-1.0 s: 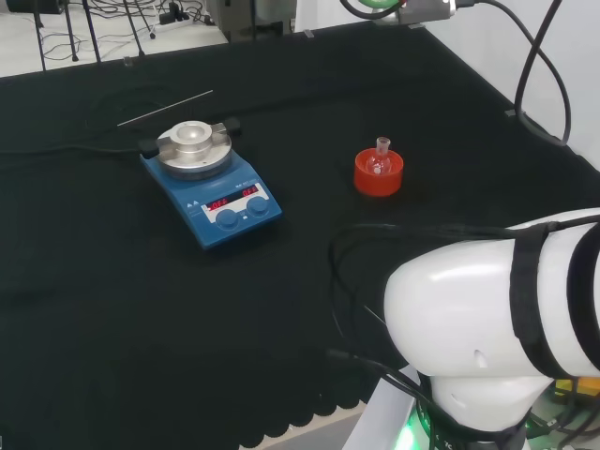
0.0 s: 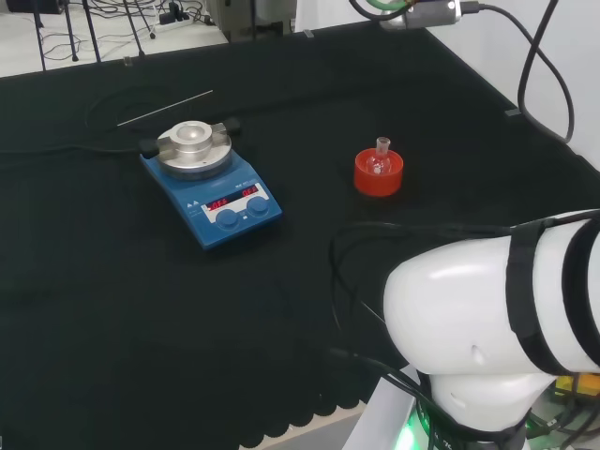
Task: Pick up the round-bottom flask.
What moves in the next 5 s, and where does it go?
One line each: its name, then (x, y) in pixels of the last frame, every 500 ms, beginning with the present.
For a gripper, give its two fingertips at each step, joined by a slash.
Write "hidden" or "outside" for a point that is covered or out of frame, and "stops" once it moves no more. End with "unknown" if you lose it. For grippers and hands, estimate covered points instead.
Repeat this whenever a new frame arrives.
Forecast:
white robot gripper: outside outside (352, 44)/(367, 19) (367, 67)/(380, 38) (374, 101)/(389, 71) (379, 124)/(393, 91) (377, 142)/(392, 110) (377, 150)/(391, 117) (377, 153)/(391, 122) (378, 156)/(392, 127) (377, 158)/(391, 131)

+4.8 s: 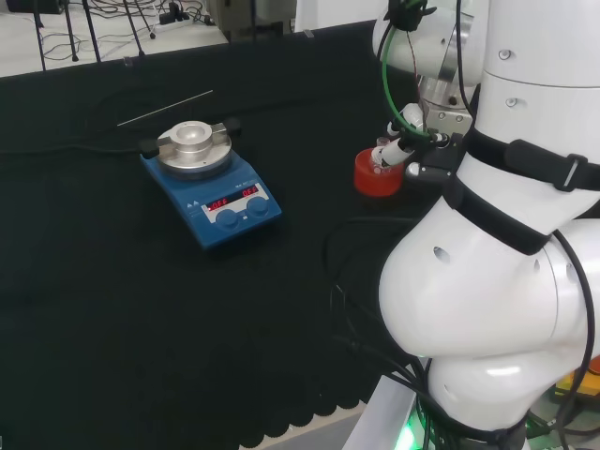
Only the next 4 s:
glass round-bottom flask: (379, 159) (379, 159) (379, 159) (379, 159) (378, 158) (378, 158) (378, 150) (377, 138) (377, 131)
white robot gripper: (378, 158)/(392, 130) (377, 158)/(390, 133) (376, 157)/(388, 135) (375, 156)/(385, 137) (374, 156)/(383, 138) (373, 155)/(381, 139) (372, 148)/(380, 132) (371, 136)/(379, 120) (370, 128)/(379, 112)

